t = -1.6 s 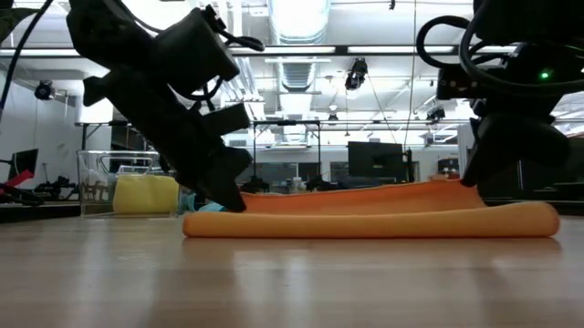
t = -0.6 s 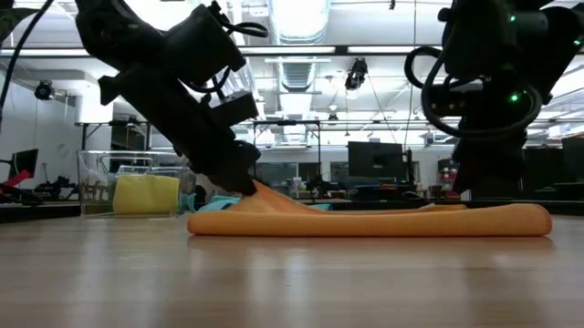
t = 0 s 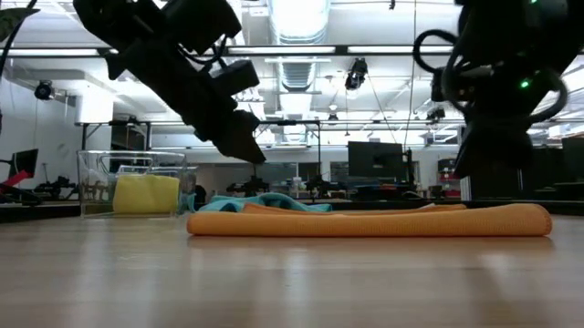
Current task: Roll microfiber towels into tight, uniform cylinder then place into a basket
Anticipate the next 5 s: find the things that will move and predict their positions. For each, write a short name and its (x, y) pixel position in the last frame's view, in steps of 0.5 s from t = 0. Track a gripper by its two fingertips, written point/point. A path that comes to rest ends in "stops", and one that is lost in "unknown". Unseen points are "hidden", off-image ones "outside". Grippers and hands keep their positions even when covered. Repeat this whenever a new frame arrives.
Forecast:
robot's left gripper: (253, 152)/(263, 161) (258, 183)/(264, 176) (253, 195)/(254, 188) (253, 203)/(249, 202) (251, 210)/(247, 212) (254, 206)/(254, 206) (255, 205)/(255, 205) (253, 206)/(253, 206) (249, 208)/(249, 208) stops
robot's right gripper: (456, 176)/(458, 166) (483, 179)/(481, 179) (477, 156)/(475, 161) (478, 160)/(476, 164) (478, 160)/(476, 163) (474, 159)/(473, 162) (458, 192)/(469, 198) (449, 208)/(461, 216) (449, 206)/(456, 213) (449, 203)/(452, 205) (448, 201)/(449, 203)

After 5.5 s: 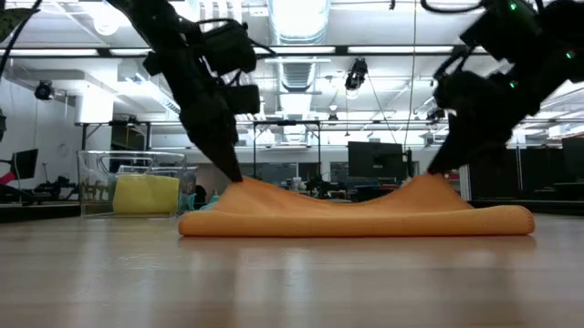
orange microfiber towel: (351, 212) (340, 205) (341, 206) (341, 208) (333, 217) (333, 217) (336, 217) stops
robot's left gripper: (239, 183)/(239, 183) (239, 184)/(239, 184) (244, 186)/(244, 186) (243, 186)/(244, 187) (248, 171)/(252, 178) (253, 170)/(246, 173) (234, 201)/(234, 201) (227, 230)/(227, 230) (239, 233)/(239, 233) (251, 183)/(250, 183) (227, 157)/(223, 156)
robot's right gripper: (429, 173)/(429, 173) (426, 170)/(426, 170) (430, 174)/(430, 174) (431, 176)/(432, 176) (419, 165)/(430, 167) (418, 154)/(424, 158) (411, 160)/(411, 162) (407, 218)/(407, 218) (436, 214)/(436, 214) (423, 161)/(423, 161) (412, 129)/(412, 129)

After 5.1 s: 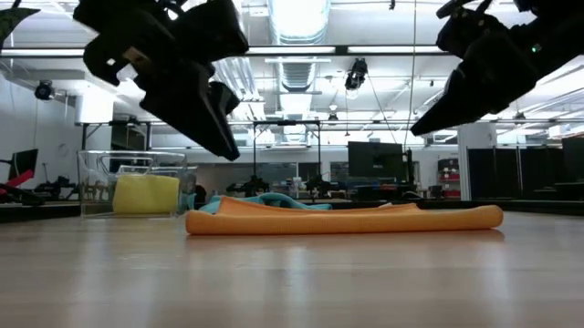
orange microfiber towel: (339, 219) (339, 219) (336, 219) (334, 219) (335, 219) (336, 219) (337, 219) (337, 219) (334, 207) (332, 201) (329, 205)
robot's left gripper: (231, 157)/(225, 155) (230, 195)/(211, 197) (213, 227)/(192, 235) (200, 229)/(199, 229) (200, 229)/(200, 229) (199, 231)/(199, 231) (199, 232)/(199, 232) (197, 233)/(197, 233) (174, 232)/(174, 232) (208, 161)/(208, 161) (218, 190)/(218, 190)
robot's right gripper: (412, 133)/(412, 133) (411, 136)/(411, 136) (408, 133)/(408, 133) (418, 138)/(417, 139) (465, 207)/(448, 205) (474, 205)/(455, 201) (496, 215)/(474, 210) (494, 242)/(486, 238) (505, 216)/(505, 216) (467, 149)/(467, 149) (439, 191)/(439, 191)

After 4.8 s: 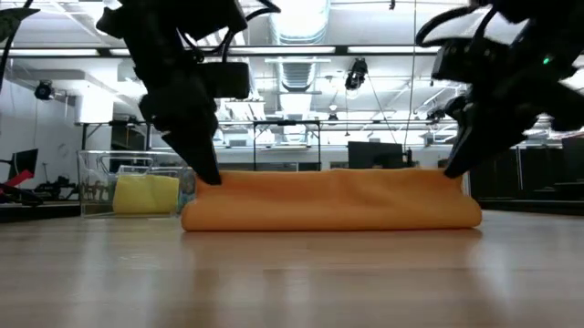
orange microfiber towel: (331, 201) (326, 210) (324, 208) (323, 208) (324, 212) (322, 214) (330, 214) (344, 214) (358, 214) (349, 215) (349, 215)
robot's left gripper: (216, 183)/(216, 183) (226, 191)/(226, 191) (224, 194)/(224, 194) (225, 190)/(225, 190) (225, 187)/(229, 194) (235, 169)/(237, 174) (242, 206)/(242, 206) (254, 224)/(254, 224) (261, 231)/(261, 231) (262, 221)/(262, 221) (269, 202)/(269, 202)
robot's right gripper: (447, 177)/(447, 177) (430, 201)/(430, 201) (417, 189)/(417, 189) (416, 188)/(416, 188) (414, 189)/(414, 187) (414, 186)/(417, 178) (395, 183)/(395, 183) (436, 221)/(436, 221) (467, 218)/(467, 218) (462, 177)/(462, 177) (457, 172)/(467, 179)

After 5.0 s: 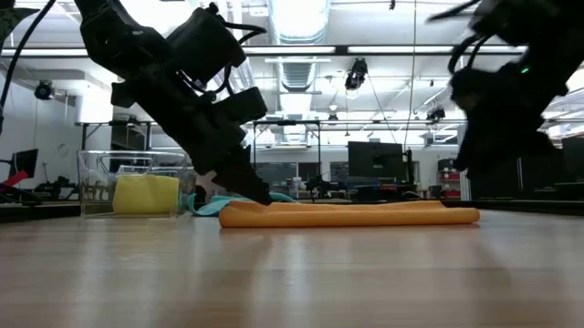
orange microfiber towel: (349, 215) (349, 215) (344, 215) (376, 214) (405, 211) (393, 208) (384, 207) (374, 209) (362, 207) (354, 205) (351, 206)
robot's left gripper: (269, 202)/(269, 202) (270, 201)/(270, 201) (271, 200)/(271, 200) (281, 187)/(281, 187) (333, 165)/(333, 165) (422, 191)/(422, 191) (426, 203)/(426, 203) (419, 204)/(419, 204) (392, 205)/(392, 205) (374, 223)/(374, 223) (374, 224)/(374, 224)
robot's right gripper: (457, 172)/(467, 179) (441, 204)/(466, 213) (420, 211)/(443, 219) (441, 219)/(441, 219) (490, 197)/(490, 197) (453, 182)/(453, 182) (435, 174)/(435, 174) (415, 186)/(415, 186) (411, 179)/(411, 179) (392, 170)/(392, 170) (374, 194)/(374, 195)

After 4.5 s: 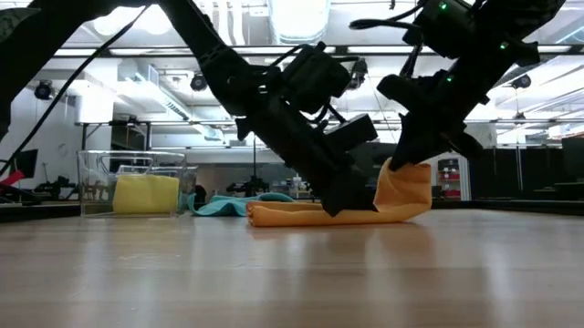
robot's left gripper: (374, 223)/(374, 223) (374, 224)/(374, 224) (375, 223)/(375, 223) (375, 218)/(375, 218) (361, 183)/(361, 183) (330, 154)/(330, 154) (332, 170)/(332, 170) (342, 164)/(342, 164) (345, 199)/(345, 199) (355, 194)/(355, 194) (335, 184)/(335, 184)
robot's right gripper: (392, 170)/(392, 170) (374, 194)/(374, 195) (365, 186)/(375, 193) (364, 178)/(374, 187) (362, 176)/(373, 183) (351, 172)/(363, 179) (339, 163)/(350, 170) (411, 158)/(413, 158) (420, 192)/(420, 192) (411, 196)/(411, 196) (416, 199)/(416, 199)

